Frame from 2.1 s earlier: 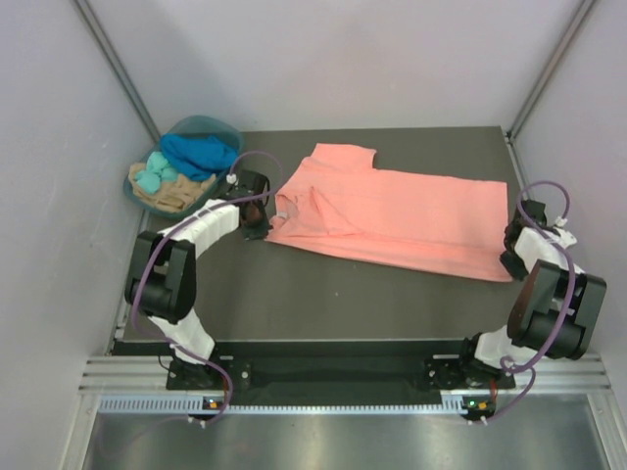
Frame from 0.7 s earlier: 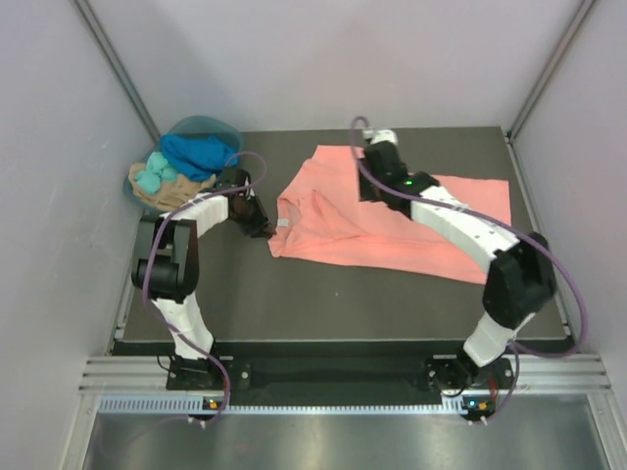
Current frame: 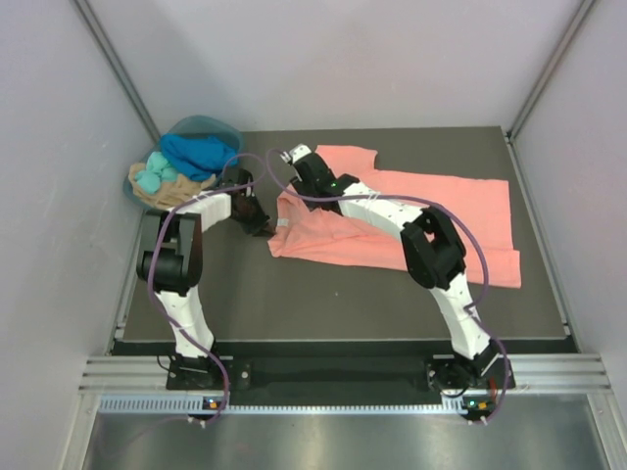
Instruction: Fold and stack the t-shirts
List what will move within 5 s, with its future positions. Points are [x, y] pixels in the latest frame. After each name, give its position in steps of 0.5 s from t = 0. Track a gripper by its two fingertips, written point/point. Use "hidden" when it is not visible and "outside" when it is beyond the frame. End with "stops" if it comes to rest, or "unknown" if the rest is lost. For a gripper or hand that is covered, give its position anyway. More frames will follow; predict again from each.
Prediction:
robot's left gripper: [273, 234]/[274, 233] [273, 233]/[273, 233] [274, 233]/[274, 233] [271, 233]/[271, 233] [265, 231]/[265, 231] [259, 236]/[259, 235] [292, 247]/[292, 247] [281, 252]/[281, 252] [288, 233]/[288, 233] [283, 247]/[283, 247] [282, 248]/[282, 248]
robot's right gripper: [312, 199]/[324, 191] [314, 199]/[324, 192] [314, 198]/[321, 193] [322, 193]/[322, 193] [340, 181]/[340, 181] [343, 195]/[348, 193] [333, 215]/[339, 211] [337, 226]/[343, 222] [336, 226]/[342, 222] [333, 229]/[339, 224] [337, 225]/[340, 223]

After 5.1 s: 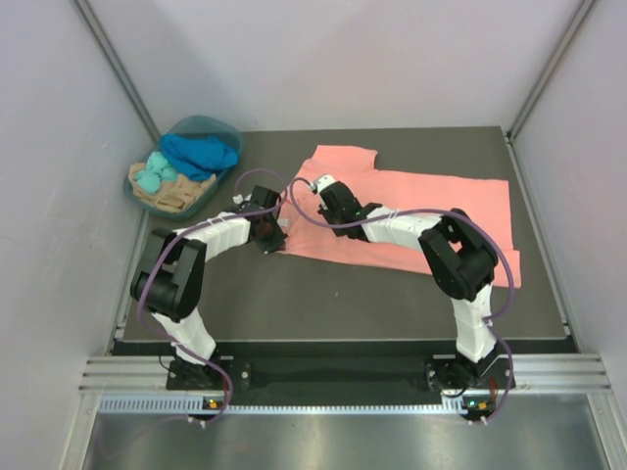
robot's left gripper: [282, 248]/[282, 248] [282, 248]/[282, 248] [282, 248]/[282, 248] [282, 248]/[282, 248] [282, 248]/[282, 248] [282, 248]/[282, 248] [281, 249]/[281, 249] [281, 249]/[281, 249] [280, 249]/[280, 249] [260, 266]/[268, 263] [285, 254]/[293, 252]
robot's right gripper: [338, 224]/[340, 223] [346, 220]/[346, 220] [359, 208]/[360, 207] [334, 221]/[342, 216] [333, 230]/[339, 225] [339, 227]/[340, 227] [346, 218]/[346, 218] [370, 204]/[370, 204] [379, 207]/[380, 206] [393, 207]/[402, 207] [414, 220]/[423, 221]

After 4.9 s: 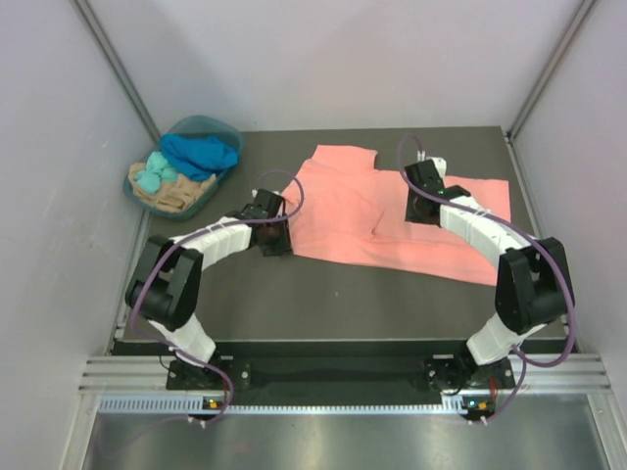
salmon pink t-shirt: [392, 217] [392, 217] [375, 225] stops
robot's left gripper: [283, 253]/[292, 251] [290, 248]/[292, 248] [270, 265]/[271, 265] [284, 244]/[286, 244] [277, 264]/[279, 264] [267, 256]/[275, 253] [275, 175]/[285, 173] [276, 173]/[286, 172] [281, 168]/[291, 166] [293, 167]/[295, 167] [297, 167]/[297, 167]
robot's right gripper: [415, 217]/[424, 218] [413, 222]/[422, 223] [421, 229]/[429, 231] [414, 238]/[423, 240] [426, 266]/[435, 269] [433, 250]/[445, 255] [443, 195]/[459, 201] [470, 182]/[481, 186] [476, 180]/[488, 184] [478, 183]/[483, 184] [478, 185]/[478, 185]

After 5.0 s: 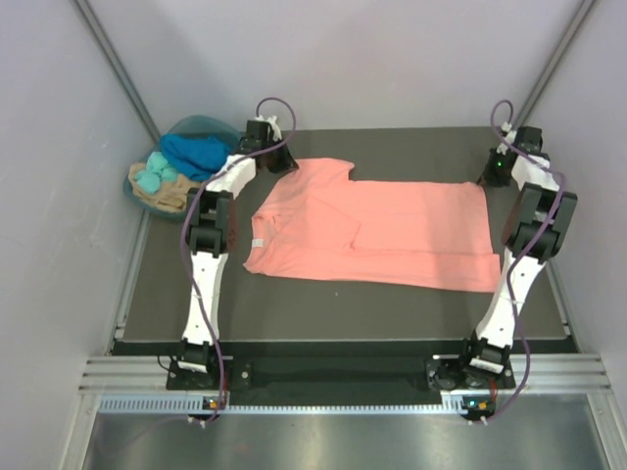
salmon pink t-shirt: [371, 228] [372, 227] [373, 229] [373, 234] [373, 244] [372, 247] stops
robot's left gripper: [297, 167]/[297, 167] [290, 156]/[290, 156] [281, 171]/[281, 171] [275, 183]/[275, 183] [271, 205]/[271, 205] [266, 232]/[266, 232] [263, 219]/[272, 216] [265, 236]/[274, 232] [272, 213]/[280, 209] [268, 208]/[278, 205] [266, 208]/[272, 206]
robot's right gripper: [478, 184]/[478, 184] [490, 176]/[490, 176] [495, 184]/[495, 184] [498, 197]/[498, 197] [501, 215]/[501, 215] [499, 233]/[499, 233] [489, 231]/[496, 235] [465, 243]/[470, 246] [466, 235]/[471, 239] [367, 202]/[377, 202] [317, 205]/[326, 202]

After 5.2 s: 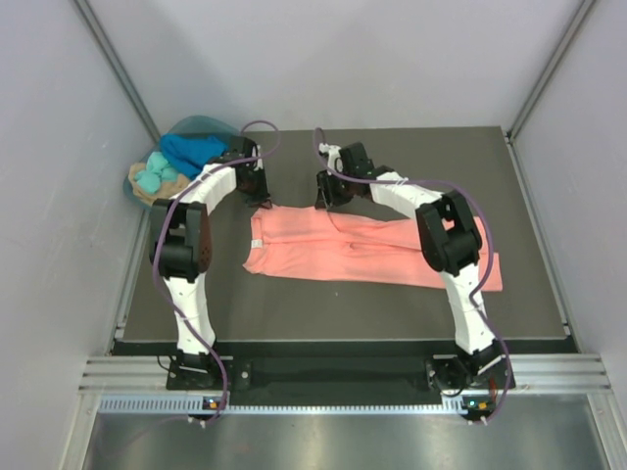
robot's left gripper: [270, 207]/[271, 207] [269, 209]/[269, 209] [260, 216]/[267, 214] [264, 227]/[271, 223] [268, 223]/[274, 220] [276, 220]/[283, 218] [274, 214]/[282, 214] [281, 215]/[282, 215] [277, 216]/[277, 216] [268, 241]/[268, 241] [264, 247]/[264, 247]
robot's right gripper: [315, 207]/[323, 205] [314, 204]/[314, 204] [310, 216]/[310, 216] [315, 234]/[315, 234] [315, 235]/[315, 235] [314, 236]/[314, 236] [313, 235]/[313, 235] [314, 236]/[314, 236] [314, 237]/[314, 237] [316, 243]/[316, 243] [318, 247]/[318, 247]

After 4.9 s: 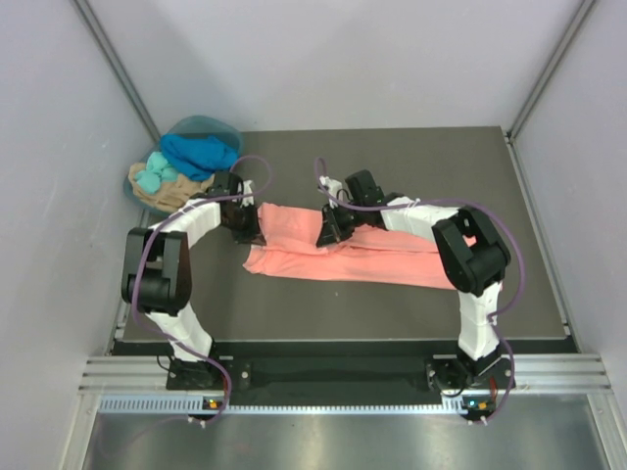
robot's left gripper: [265, 243]/[265, 243] [263, 254]/[263, 254] [252, 254]/[258, 252] [272, 210]/[277, 207] [273, 206]/[277, 204] [262, 203]/[265, 202] [268, 194]/[272, 193] [287, 211]/[288, 210] [283, 208]/[284, 207] [265, 204]/[274, 201] [257, 205]/[267, 205]
robot's right gripper: [317, 245]/[317, 245] [316, 254]/[316, 254] [324, 255]/[330, 252] [400, 223]/[407, 225] [460, 239]/[466, 244] [474, 241]/[481, 247] [470, 225]/[477, 232] [462, 233]/[469, 239] [472, 233]/[477, 240] [443, 208]/[451, 213] [428, 215]/[437, 218]

